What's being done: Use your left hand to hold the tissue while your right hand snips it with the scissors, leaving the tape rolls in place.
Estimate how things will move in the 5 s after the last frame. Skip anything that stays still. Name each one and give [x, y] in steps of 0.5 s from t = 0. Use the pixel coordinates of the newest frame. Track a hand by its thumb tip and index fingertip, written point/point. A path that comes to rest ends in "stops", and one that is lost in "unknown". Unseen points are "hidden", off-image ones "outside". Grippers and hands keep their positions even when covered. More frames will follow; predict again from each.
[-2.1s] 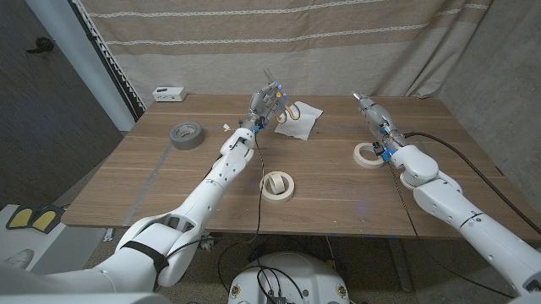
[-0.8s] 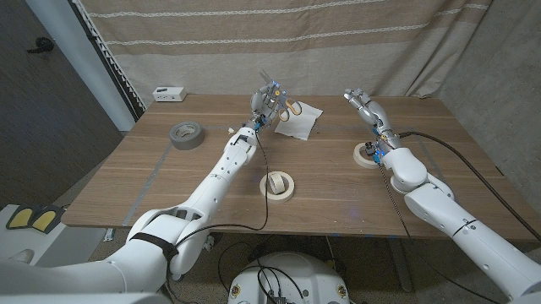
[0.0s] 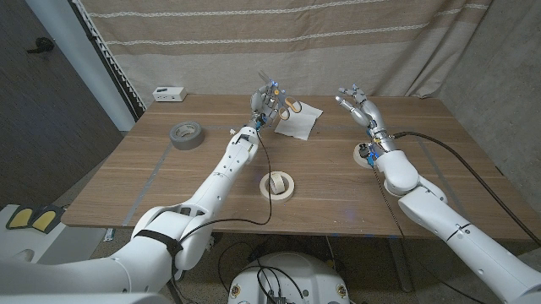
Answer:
scissors with blue and orange handles: [281, 97] [281, 96] [282, 95] [284, 95] [285, 95] [286, 94] [288, 93] [291, 92] [293, 91] [296, 91] [299, 91]
left five-fingered robot hand: [273, 81]/[276, 84] [272, 81]/[276, 84] [273, 81]/[277, 83] [274, 80]/[278, 83] [276, 80]/[280, 83] [277, 79]/[281, 82] [279, 78]/[282, 81] [281, 78]/[285, 80] [283, 77]/[288, 79] [286, 76]/[290, 79] [288, 76]/[293, 79]
right five-fingered robot hand: [336, 98]/[340, 89] [330, 99]/[334, 89] [325, 102]/[330, 90] [320, 104]/[326, 91] [314, 104]/[322, 91] [308, 105]/[316, 90] [303, 106]/[312, 91] [300, 106]/[309, 91] [299, 108]/[310, 90] [301, 109]/[312, 92] [302, 110]/[313, 94]

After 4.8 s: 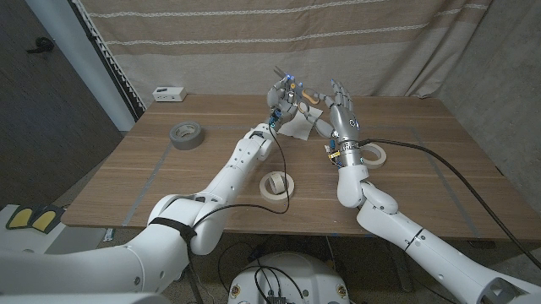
scissors with blue and orange handles: [298, 91] [300, 91] [302, 91] [303, 92] [303, 92] [303, 92] [304, 91] [305, 91] [308, 92] stops
left five-fingered robot hand: [287, 76]/[292, 79] [290, 77]/[294, 79] [292, 77]/[296, 79] [292, 78]/[297, 79] [293, 78]/[297, 79] [293, 77]/[298, 79] [294, 76]/[299, 79] [295, 77]/[300, 79] [298, 78]/[303, 79] stops
right five-fingered robot hand: [302, 110]/[313, 93] [303, 111]/[314, 95] [306, 113]/[314, 97] [306, 114]/[314, 97] [306, 113]/[316, 97] [307, 113]/[317, 97] [307, 112]/[319, 96] [308, 111]/[322, 95] [309, 111]/[324, 95] stops

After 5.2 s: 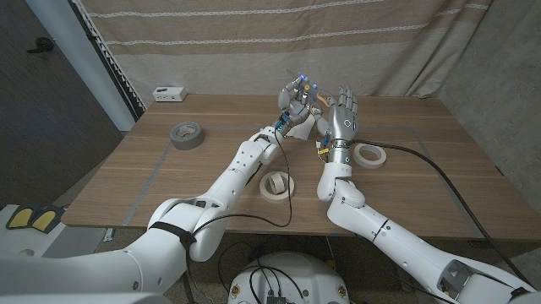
scissors with blue and orange handles: [311, 92] [313, 92] [315, 94] [317, 95] [318, 95] [318, 96] [319, 96] [320, 96] [321, 98] [323, 98] [326, 97]
left five-fingered robot hand: [301, 78]/[306, 79] [303, 77]/[308, 79] [305, 78]/[310, 80] [306, 79]/[311, 80] [307, 80]/[312, 81] [307, 81]/[312, 82] [308, 82]/[313, 82] [306, 82]/[311, 81] [301, 77]/[310, 78] [294, 73]/[305, 73] [288, 69]/[300, 68]
right five-fingered robot hand: [313, 110]/[328, 97] [314, 110]/[330, 97] [317, 110]/[332, 98] [319, 111]/[334, 99] [321, 111]/[335, 100] [322, 112]/[335, 101] [323, 112]/[335, 101] [324, 112]/[337, 102] [326, 113]/[339, 103] [328, 113]/[340, 103] [331, 112]/[343, 102]

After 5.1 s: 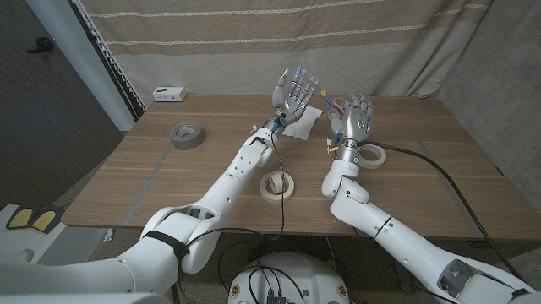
scissors with blue and orange handles: [326, 97] [330, 94] [336, 92] [339, 90] [343, 88] [346, 87] [348, 86] [352, 86] [358, 86] stops
left five-fingered robot hand: [287, 68]/[299, 67] [280, 64]/[292, 62] [277, 63]/[287, 61] [274, 63]/[284, 61] [271, 64]/[282, 61] [267, 65]/[278, 62] [263, 68]/[274, 64] [259, 69]/[269, 65] [255, 68]/[262, 65] [253, 70]/[260, 67] [252, 73]/[258, 69]
right five-fingered robot hand: [332, 112]/[344, 102] [336, 111]/[347, 101] [340, 109]/[351, 101] [341, 109]/[352, 101] [342, 109]/[354, 102] [343, 109]/[354, 103] [343, 108]/[351, 104] [345, 108]/[349, 104] [348, 107]/[349, 103] stops

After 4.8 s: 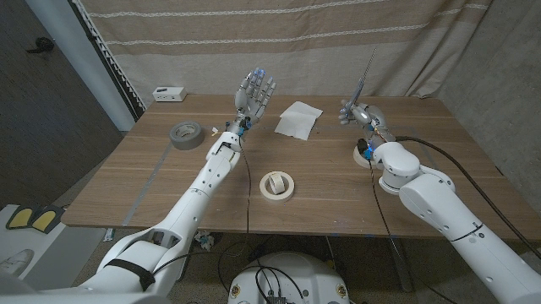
scissors with blue and orange handles: [360, 86] [359, 87] [358, 87] [358, 87] [356, 88] [353, 89] [349, 90] stops

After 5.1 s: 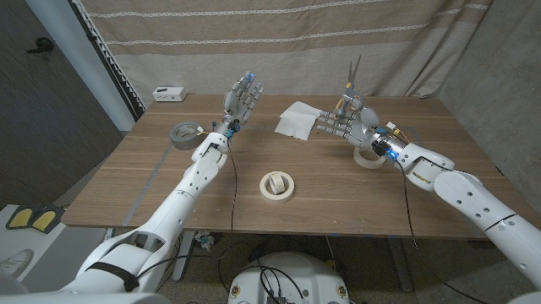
scissors with blue and orange handles: [348, 92] [348, 94] [346, 96] [347, 100] [349, 101] [350, 103] [350, 104] [349, 107] stops
left five-fingered robot hand: [243, 78]/[249, 73] [241, 74]/[247, 70] [243, 74]/[250, 69] [248, 74]/[256, 70] [249, 76]/[261, 72] [253, 76]/[267, 73] [258, 78]/[273, 76] [264, 81]/[277, 80] [268, 84]/[280, 83] [270, 88]/[281, 90] [272, 91]/[282, 95]
right five-fingered robot hand: [356, 101]/[339, 108] [357, 102]/[339, 110] [355, 105]/[337, 113] [355, 108]/[338, 117] [358, 110]/[341, 119] [360, 111]/[342, 120] [360, 113]/[342, 122] [359, 115]/[340, 124] stops

